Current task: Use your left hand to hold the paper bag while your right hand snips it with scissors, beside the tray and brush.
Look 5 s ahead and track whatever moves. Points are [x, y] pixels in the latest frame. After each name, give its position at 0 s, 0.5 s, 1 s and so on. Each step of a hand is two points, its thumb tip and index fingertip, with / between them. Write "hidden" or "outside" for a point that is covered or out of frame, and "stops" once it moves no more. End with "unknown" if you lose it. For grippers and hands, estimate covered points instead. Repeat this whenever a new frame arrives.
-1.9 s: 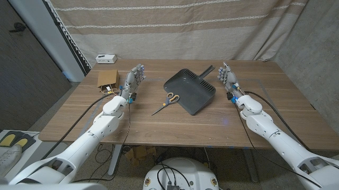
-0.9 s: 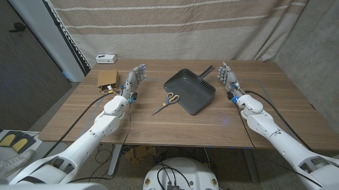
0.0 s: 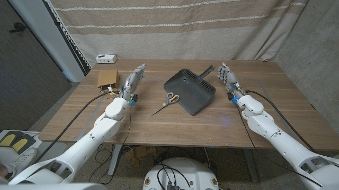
left robot hand: [145, 66]/[144, 64] [149, 68]/[146, 65] [152, 70]/[148, 65] [155, 73]/[150, 67] [157, 74]/[150, 67] [158, 75]/[150, 68] [158, 75]/[148, 66] [160, 78]/[149, 70] [162, 80]/[151, 73] [163, 81]/[153, 76] [165, 83]/[154, 78]

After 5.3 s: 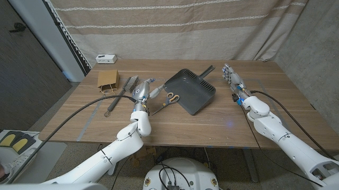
left robot hand: [165, 85]/[155, 80] [166, 87]/[156, 83] [166, 89]/[156, 85] [167, 92]/[157, 87] [168, 95]/[159, 89] [169, 97]/[160, 90] [170, 100]/[163, 92] [171, 102]/[165, 94] [171, 103]/[167, 97] [172, 104]/[167, 99] [172, 105]/[167, 100]

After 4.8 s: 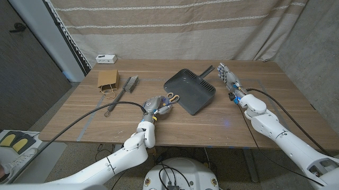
left robot hand: [172, 105]/[167, 100] [173, 106]/[167, 100] [173, 106]/[167, 101] [172, 106]/[166, 101] [171, 106]/[166, 100] [169, 106]/[165, 101] [166, 106]/[163, 100] [163, 107]/[160, 101] stops

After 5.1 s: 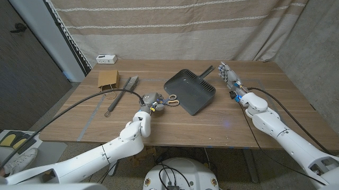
blue and yellow scissors: [165, 102] [165, 101] [167, 102] [168, 102] [165, 97] [162, 91] [159, 87] [157, 83] [157, 78] [158, 73] [160, 72]
left robot hand: [163, 105]/[162, 99] [165, 104]/[163, 98] [167, 105]/[165, 99] [167, 104]/[165, 98] [164, 99]/[162, 94] [161, 94]/[158, 89] [159, 90]/[156, 85] [158, 86]/[154, 82] [158, 81]/[155, 77] [159, 77]/[156, 72] [161, 75]/[158, 71]
right robot hand: [221, 62]/[219, 66] [222, 62]/[220, 66] [223, 62]/[221, 66] [223, 61]/[221, 66] [224, 62]/[221, 66] [224, 62]/[222, 66] [225, 61]/[223, 65] [226, 59]/[223, 64] [229, 58]/[226, 63] [232, 56]/[229, 62] [234, 56]/[230, 62]

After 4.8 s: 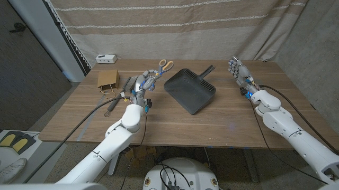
blue and yellow scissors: [159, 73] [161, 71] [164, 71] [171, 70] [176, 70] [179, 71] [182, 71] [182, 72] stops
left robot hand: [160, 75]/[157, 72] [163, 74]/[159, 70] [166, 73]/[162, 70] [172, 73]/[169, 69] [176, 73]/[173, 69] [179, 73]/[176, 69] [182, 74]/[179, 70] [183, 75]/[180, 71] [182, 75]/[179, 71] stops
right robot hand: [234, 56]/[230, 62] [235, 56]/[231, 62] [236, 56]/[232, 61] [238, 56]/[234, 61] [240, 56]/[236, 61] [242, 56]/[238, 61] [244, 56]/[239, 61] [244, 56]/[239, 60] [243, 57]/[240, 61] [240, 58]/[240, 61] [238, 58]/[239, 59]

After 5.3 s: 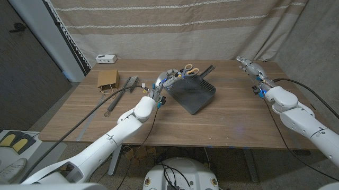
blue and yellow scissors: [182, 74] [184, 75] [186, 76] [187, 76] [188, 76] [190, 76] [191, 77] stops
left robot hand: [181, 77]/[179, 72] [182, 78]/[181, 72] [183, 78]/[183, 72] [185, 78]/[184, 72] [186, 78]/[185, 72] [188, 78]/[187, 73] [189, 79]/[189, 73] [190, 79]/[189, 73] stops
right robot hand: [237, 58]/[238, 58] [235, 59]/[236, 56] [233, 60]/[234, 57] [232, 62]/[232, 57] [230, 63]/[230, 58] [228, 65]/[228, 59] [226, 67]/[227, 60] [225, 68]/[226, 62] [224, 69]/[224, 62] [222, 69]/[222, 62] [221, 70]/[221, 62]

